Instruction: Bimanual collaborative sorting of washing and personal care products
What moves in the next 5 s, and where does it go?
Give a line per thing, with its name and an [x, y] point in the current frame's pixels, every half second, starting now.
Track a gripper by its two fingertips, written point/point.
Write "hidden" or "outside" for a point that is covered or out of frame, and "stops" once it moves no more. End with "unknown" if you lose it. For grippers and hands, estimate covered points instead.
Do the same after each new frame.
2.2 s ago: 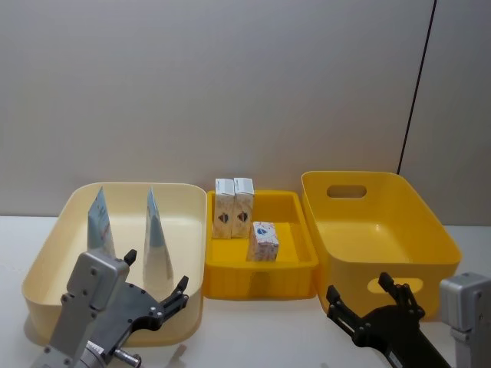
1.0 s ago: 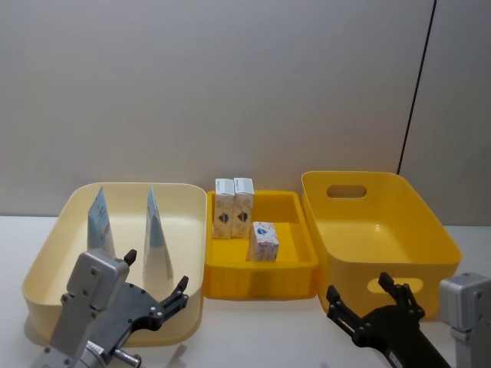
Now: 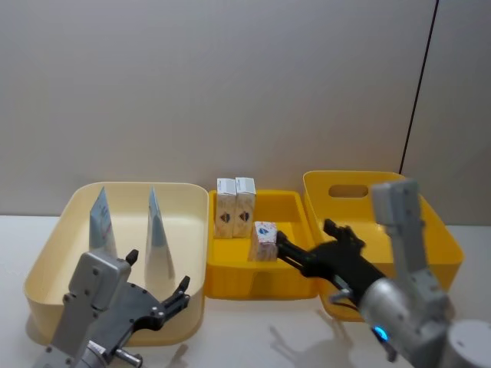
small patterned carton with blue logo: [263, 245] [263, 245] [263, 245] [263, 245] [263, 245] [263, 245] [263, 245] [262, 244] [260, 235] [261, 213] [263, 191]
right gripper: [280, 235]/[328, 223] [247, 215]/[296, 202] [251, 210]/[299, 202] [248, 219]/[296, 215] [239, 231]/[287, 228] [232, 237]/[281, 230] [236, 243]/[283, 234] [242, 245]/[279, 238] [249, 234]/[276, 230] [251, 211]/[278, 206] [253, 187]/[280, 183]

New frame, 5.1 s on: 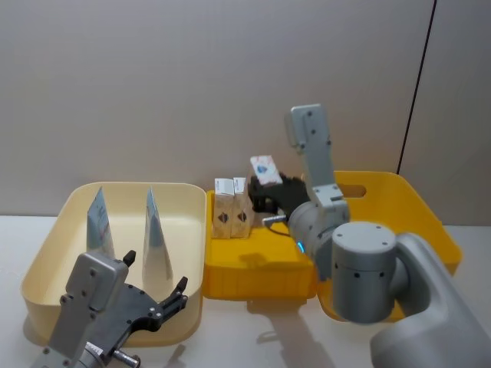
small patterned carton with blue logo: [263, 186] [317, 170] [371, 154] [367, 173] [352, 201] [339, 230] [338, 241] stops
left gripper: [132, 253]/[184, 280] [132, 253]/[184, 280] [133, 253]/[185, 280] [133, 253]/[185, 280] [132, 252]/[184, 279] [131, 251]/[184, 277] [121, 237]/[174, 265] [97, 229]/[152, 255] [71, 231]/[124, 251] [62, 227]/[114, 245] [69, 221]/[118, 241]
right gripper: [253, 182]/[281, 178] [307, 167]/[336, 163] [361, 152]/[391, 147] [361, 166]/[390, 162] [344, 179]/[378, 176] [323, 185]/[367, 184] [314, 187]/[362, 187] stops

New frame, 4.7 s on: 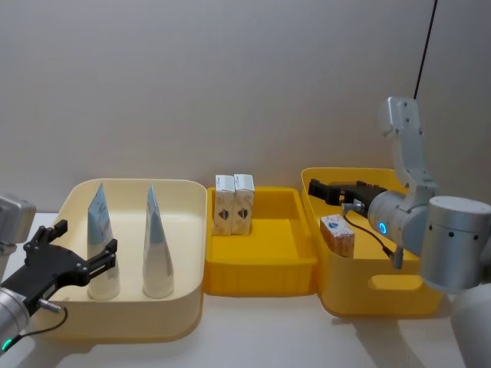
blue and white tube: [101, 248] [101, 248] [101, 248] [101, 247] [98, 246] [94, 241] [94, 233] [94, 225] [101, 194] [121, 130] [143, 86]
left gripper: [63, 224]/[114, 242] [73, 219]/[121, 241] [76, 216]/[122, 238] [76, 216]/[118, 236] [84, 219]/[111, 232] [93, 219]/[105, 226] [94, 211]/[106, 218] [95, 203]/[106, 210] [103, 174]/[114, 180] [123, 111]/[133, 117] [143, 70]/[154, 75]
right gripper: [312, 186]/[360, 185] [312, 189]/[360, 188] [312, 189]/[360, 188] [312, 189]/[360, 188] [312, 189]/[360, 188] [312, 189]/[360, 188] [312, 189]/[360, 188] [312, 189]/[360, 188] [310, 187]/[358, 186] [306, 183]/[353, 180] [288, 177]/[334, 168]

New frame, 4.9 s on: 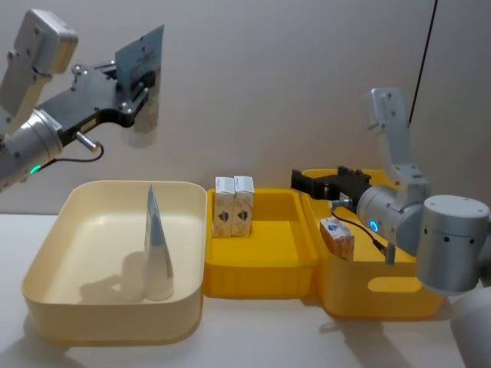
blue and white tube: [140, 88] [156, 78] [177, 84] [202, 95] [215, 104] [219, 112] [220, 119] [220, 123] stops
left gripper: [140, 71]/[152, 77] [153, 64]/[164, 69] [174, 70]/[185, 76] [199, 81]/[210, 87] [212, 89]/[222, 96] [216, 98]/[227, 103] [217, 105]/[228, 111] [218, 108]/[229, 115] [219, 109]/[230, 116] stops
right gripper: [295, 177]/[341, 170] [261, 175]/[306, 159] [248, 178]/[291, 157] [241, 182]/[284, 158] [230, 187]/[271, 158] [219, 186]/[260, 156] [211, 180]/[253, 151] [204, 172]/[245, 146] [202, 168]/[237, 147] [199, 164]/[229, 148] [198, 164]/[229, 148]

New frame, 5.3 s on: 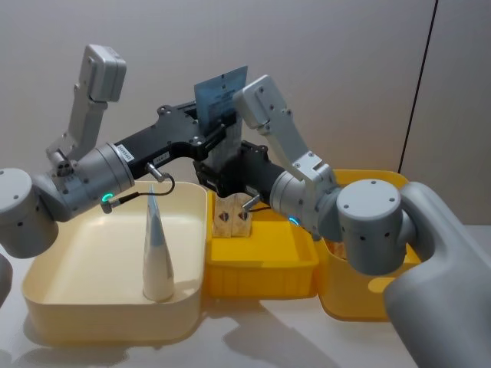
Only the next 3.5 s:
blue and white tube: [221, 127] [219, 127] [258, 117] [320, 108] [374, 104] [406, 117] [408, 177] [410, 270]
left gripper: [220, 110]/[232, 118] [209, 96]/[242, 123] stops
right gripper: [198, 163]/[229, 148] [198, 163]/[229, 148] [236, 155]/[268, 140] [294, 143]/[329, 132] [345, 137]/[380, 132] [376, 141]/[414, 138] [379, 146]/[429, 141] [380, 147]/[433, 140]

